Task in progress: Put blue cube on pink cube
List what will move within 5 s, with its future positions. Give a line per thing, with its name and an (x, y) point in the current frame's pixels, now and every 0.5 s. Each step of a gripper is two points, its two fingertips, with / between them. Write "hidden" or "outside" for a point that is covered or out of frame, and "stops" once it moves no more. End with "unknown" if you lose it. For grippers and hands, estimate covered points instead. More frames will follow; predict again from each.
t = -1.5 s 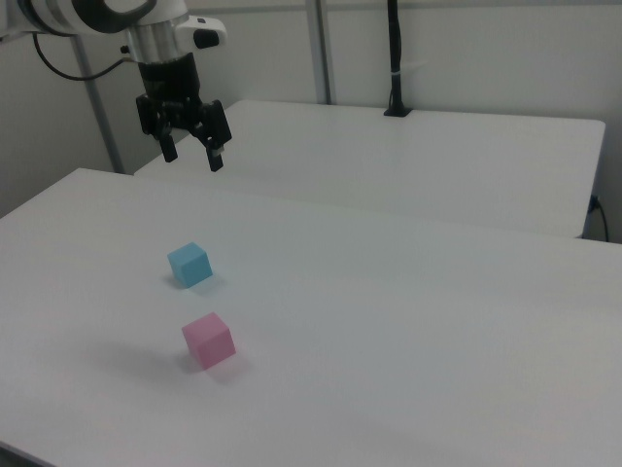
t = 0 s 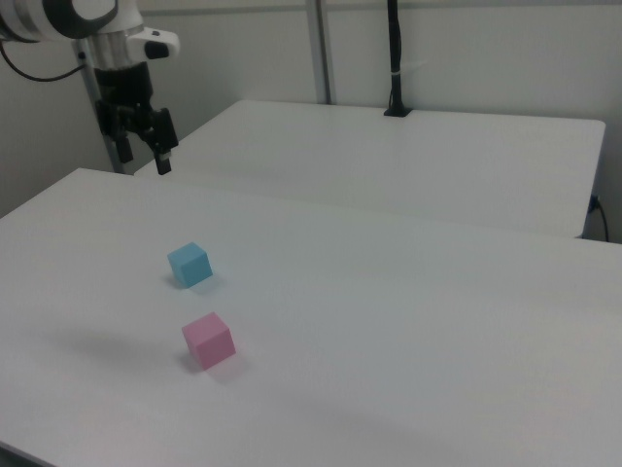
blue cube: (190, 265) (190, 265) (190, 265) (190, 265) (190, 265) (190, 265) (185, 247) (180, 222) (169, 208) (157, 198) (164, 231)
gripper: (167, 174)/(131, 164) (162, 174)/(136, 162) (187, 214)/(165, 201) (196, 241)/(178, 226) (198, 259)/(179, 244) (199, 274)/(180, 259) (200, 275)/(188, 265) (198, 253)/(184, 243) (176, 191)/(160, 183) (172, 207)/(156, 199) (144, 231)/(128, 220)

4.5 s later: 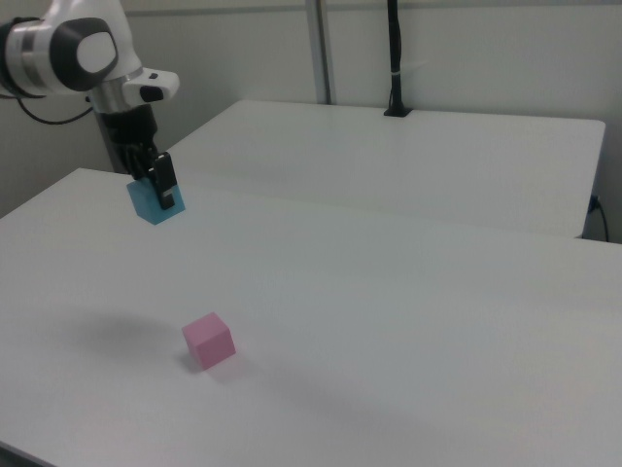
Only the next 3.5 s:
blue cube: (155, 197) (165, 234) (175, 271) (186, 302) (197, 313) (202, 315) stops
gripper: (170, 208)/(153, 199) (145, 232)/(129, 222) (187, 280)/(172, 266) (201, 318)/(185, 303) (212, 329)/(197, 313) (216, 325)/(201, 307) (217, 329)/(197, 304) (206, 272)/(186, 251)

